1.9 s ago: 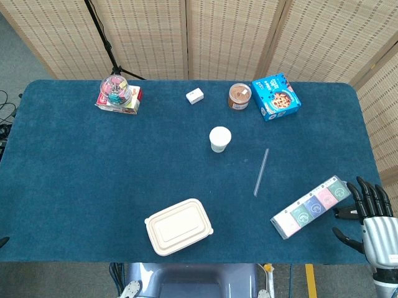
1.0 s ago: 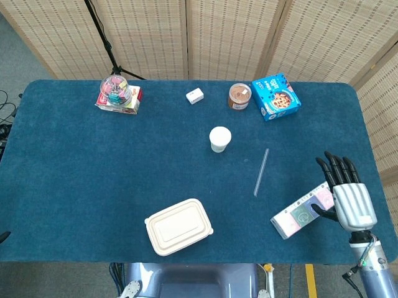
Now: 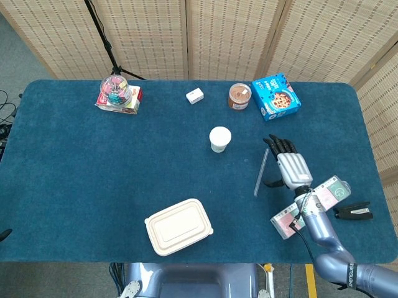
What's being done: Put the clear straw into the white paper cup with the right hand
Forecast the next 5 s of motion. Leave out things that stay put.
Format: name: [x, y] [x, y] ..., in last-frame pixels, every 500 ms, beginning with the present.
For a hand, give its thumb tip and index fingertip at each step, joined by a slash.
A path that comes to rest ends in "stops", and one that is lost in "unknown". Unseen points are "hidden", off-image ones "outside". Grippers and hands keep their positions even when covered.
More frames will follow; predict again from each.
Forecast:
clear straw: [261, 173] [261, 173] [261, 173] [266, 173] hidden [283, 174] [283, 174] [283, 174] [283, 174] [280, 175] [273, 180]
right robot hand: [264, 182]/[264, 138] [252, 182]/[249, 141] [250, 188]/[247, 148] [258, 192]/[249, 153] [277, 196]/[264, 153] [278, 179]/[275, 138] [289, 162]/[294, 121] [289, 158]/[296, 119] [284, 161]/[287, 122] [276, 164]/[275, 126] [263, 169]/[258, 134]

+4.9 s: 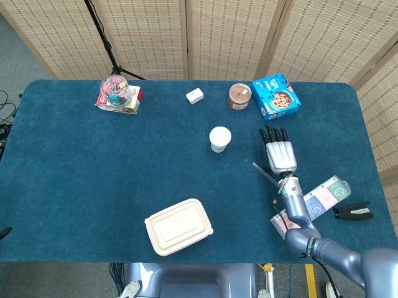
clear straw: [273, 179] [272, 180] [272, 180] [272, 180] [273, 180] [275, 178] [276, 178] [279, 173] [275, 165] [268, 154] [254, 133]
right robot hand: [266, 166]/[260, 129] [251, 178]/[252, 155] [257, 177]/[260, 157] [260, 177]/[264, 160] [261, 176]/[264, 162] [262, 173]/[265, 165] [263, 172]/[266, 165] [262, 170]/[265, 164] [259, 165]/[260, 159] [253, 155]/[253, 149] [240, 129]/[241, 124]

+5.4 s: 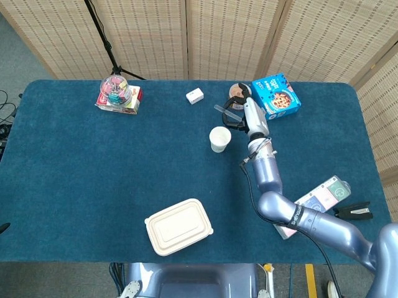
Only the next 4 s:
clear straw: [237, 119] [214, 117] [209, 120] [208, 125] [212, 127] [214, 131] [212, 134] stops
right robot hand: [224, 115]/[225, 109] [203, 107]/[203, 102] [200, 110]/[201, 104] [201, 114]/[202, 108] [205, 118]/[206, 112] [210, 123]/[210, 117] [212, 131]/[212, 117] [212, 132]/[222, 96] [249, 150]/[255, 104]

